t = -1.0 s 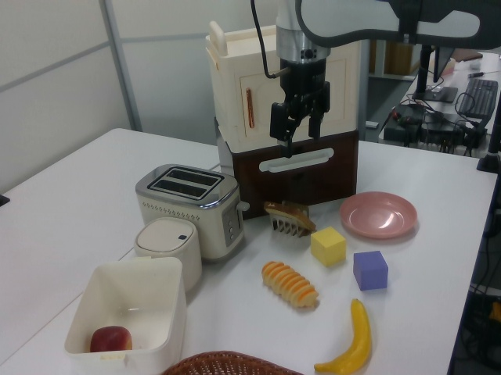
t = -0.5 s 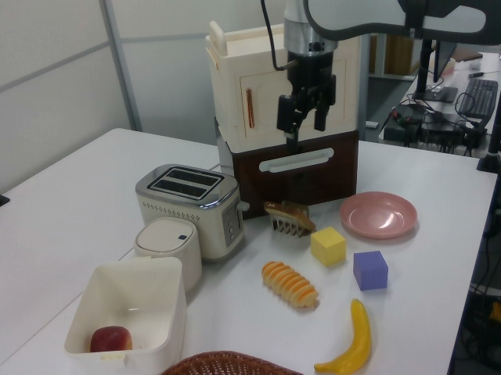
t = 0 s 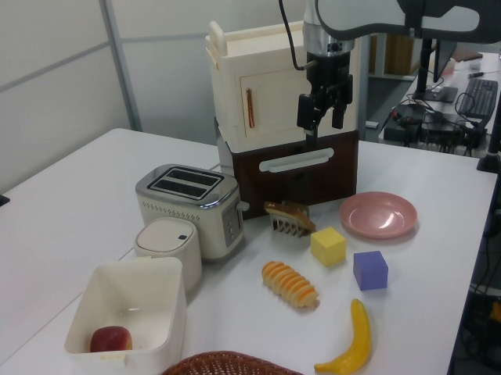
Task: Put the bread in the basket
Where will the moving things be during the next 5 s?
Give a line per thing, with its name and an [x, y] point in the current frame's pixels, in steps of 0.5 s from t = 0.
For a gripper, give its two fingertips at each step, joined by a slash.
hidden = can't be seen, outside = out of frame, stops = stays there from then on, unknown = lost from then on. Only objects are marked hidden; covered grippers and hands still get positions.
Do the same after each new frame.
gripper: [337, 129]/[313, 145] [330, 130]/[307, 147] [328, 131]/[305, 148] [330, 130]/[307, 147] [331, 131]/[308, 148] [326, 152]/[303, 170] [313, 172]/[290, 191] [307, 213]/[282, 233] [311, 242]/[285, 263] [313, 251]/[288, 274] [302, 252]/[276, 272]

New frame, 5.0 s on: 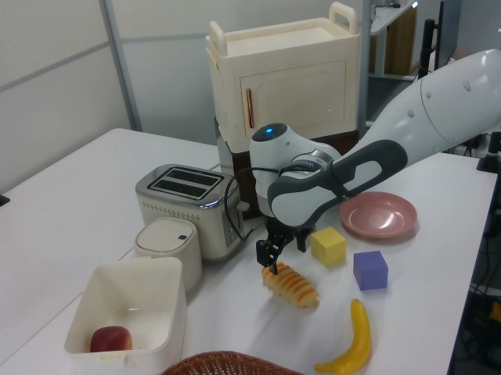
striped bread roll: [290, 284] [290, 284] [290, 284] [290, 284] [273, 260] [263, 275] [269, 338] [270, 370] [230, 370] stops
gripper: [302, 252]/[276, 272] [298, 256]/[273, 278] [292, 265]/[268, 285] [284, 274]/[276, 281] [265, 249]/[261, 252] [250, 255]/[246, 259] [247, 325]/[244, 331] [251, 357]/[246, 367] [260, 334]/outside [261, 263]/[231, 297] [326, 137]/[294, 157]

